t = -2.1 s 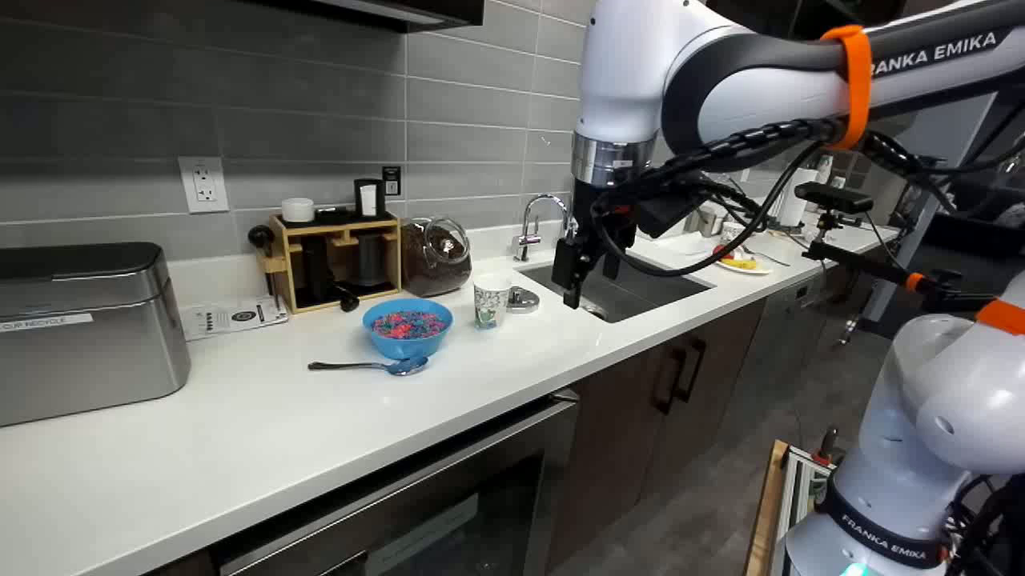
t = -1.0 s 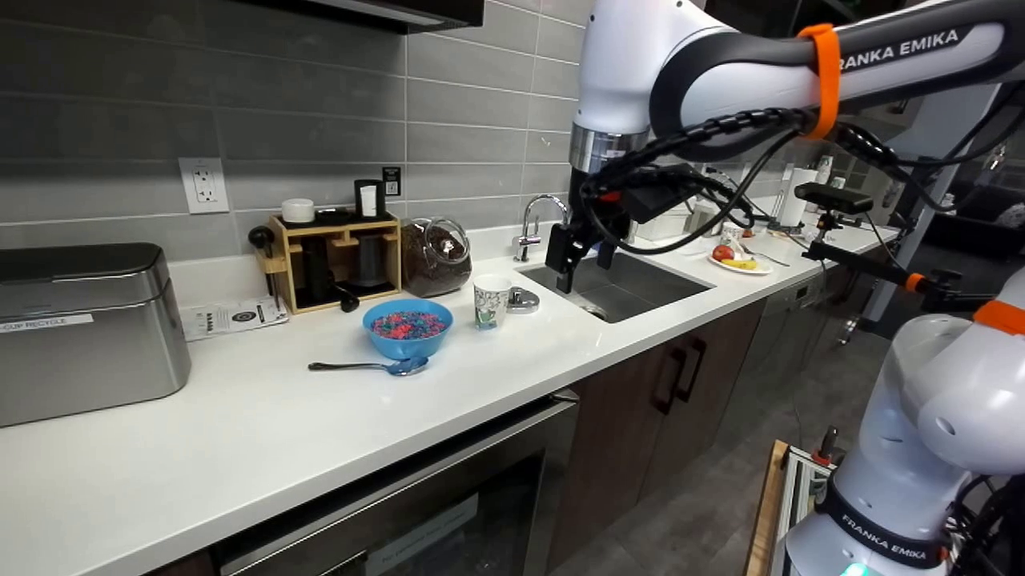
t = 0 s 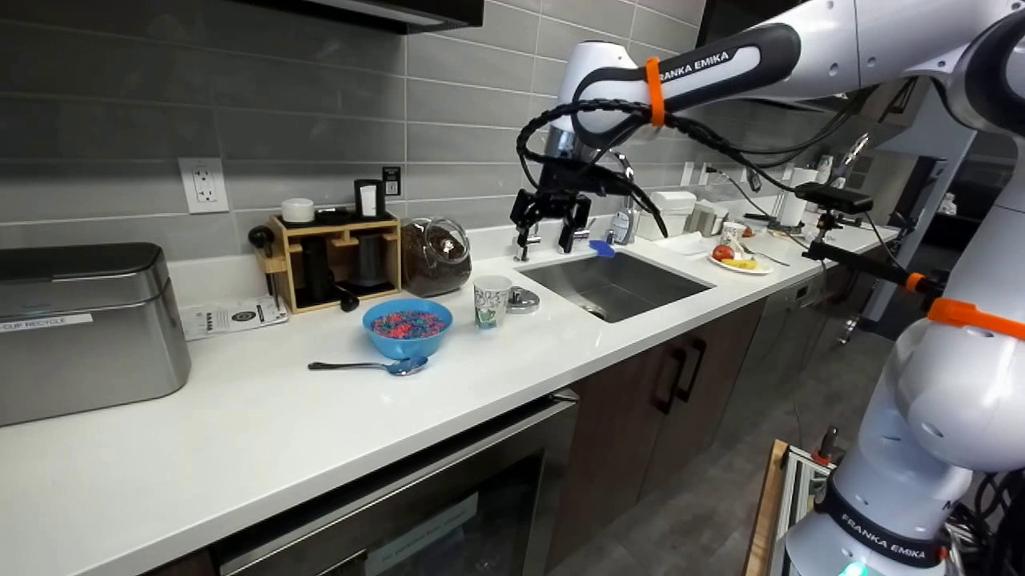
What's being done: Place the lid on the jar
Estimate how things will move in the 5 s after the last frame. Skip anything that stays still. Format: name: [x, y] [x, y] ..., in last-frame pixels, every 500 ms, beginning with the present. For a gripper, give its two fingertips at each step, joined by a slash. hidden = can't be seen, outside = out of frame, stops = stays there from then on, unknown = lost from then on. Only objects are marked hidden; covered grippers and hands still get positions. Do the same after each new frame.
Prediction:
gripper: [561, 246]/[523, 246] [565, 258]/[529, 256] [557, 262]/[521, 258] [554, 259]/[519, 256] [546, 264]/[512, 262] [539, 275]/[507, 276] [539, 282]/[507, 283] [539, 289]/[508, 290] [535, 292]/[504, 293] [533, 294]/[509, 295] [537, 296]/[515, 298]

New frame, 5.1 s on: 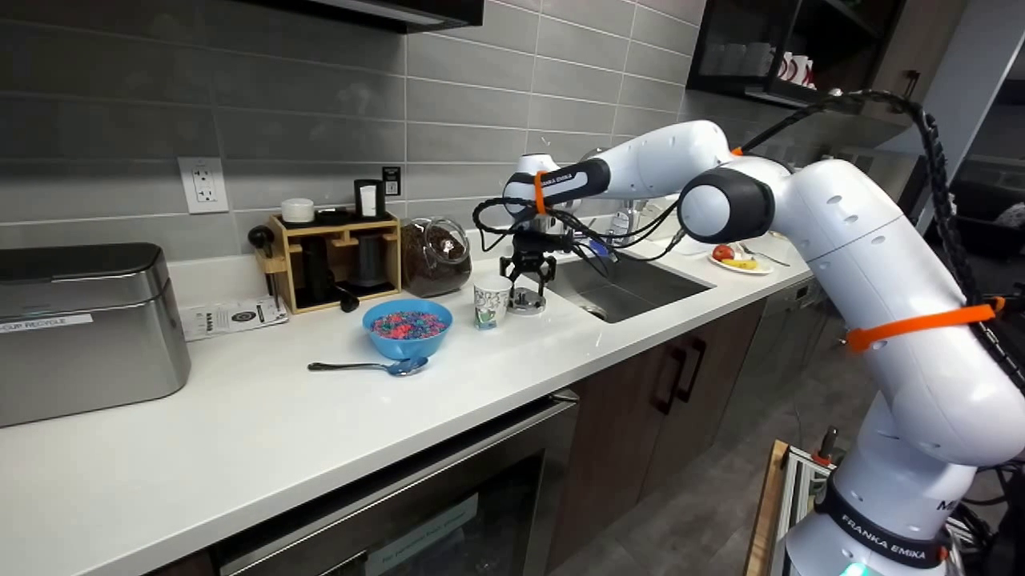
round silver jar lid: [527, 299] [525, 297] [524, 294] [524, 294] [524, 294] [524, 294] [524, 294] [524, 294] [525, 295] [523, 286] [510, 256]
gripper: [541, 295]/[514, 297] [539, 298]/[518, 300] [526, 294]/[522, 295] [524, 277]/[523, 277] [523, 283]/[514, 283] [531, 282]/[505, 281] [539, 281]/[508, 280] [536, 288]/[510, 288] [531, 291]/[516, 291] [531, 291]/[516, 290] [523, 255]/[507, 252]

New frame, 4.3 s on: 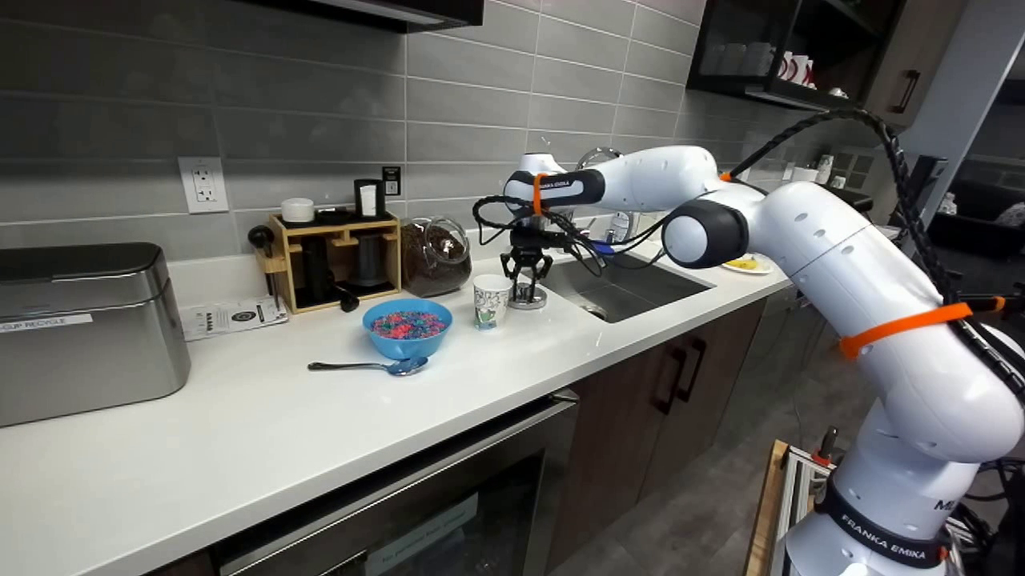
round silver jar lid: [527, 296] [514, 266] [502, 235] [492, 214] [491, 224] [473, 229] [454, 232] [452, 234] stops
gripper: [533, 292]/[517, 292] [525, 271]/[510, 270] [518, 227]/[503, 222] [502, 216]/[488, 207] [508, 225]/[494, 215] [480, 231]/[465, 222] [467, 232]/[451, 225] [464, 233]/[449, 227] stops

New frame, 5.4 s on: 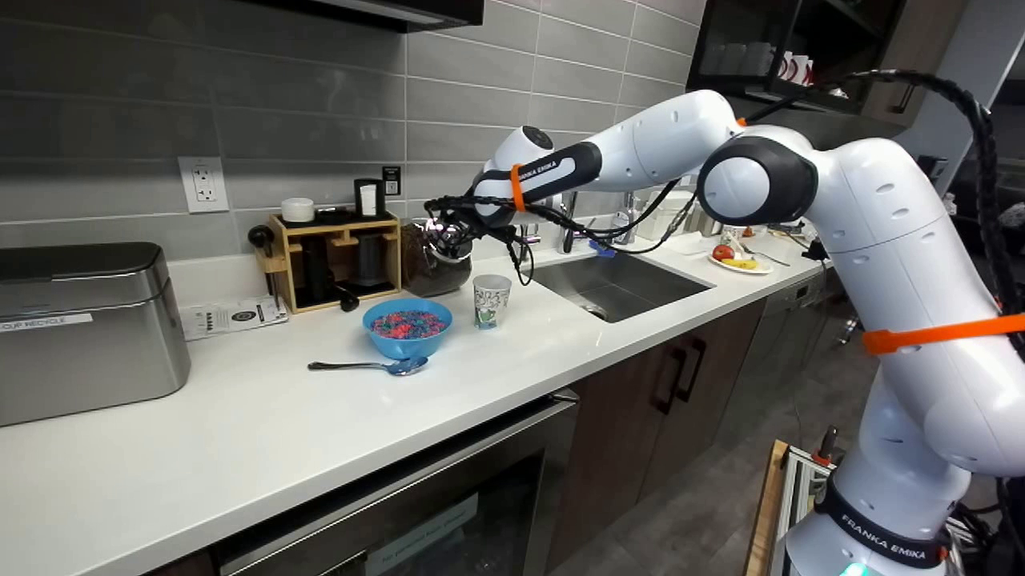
gripper: [459, 239]/[443, 232] [458, 240]/[443, 233] [456, 240]/[441, 233] [456, 240]/[441, 233] [456, 239]/[440, 234] [455, 238]/[439, 234] [455, 238]/[439, 234] [459, 238]/[427, 232] [457, 238]/[425, 232] [466, 228]/[434, 222] [486, 214]/[453, 211]

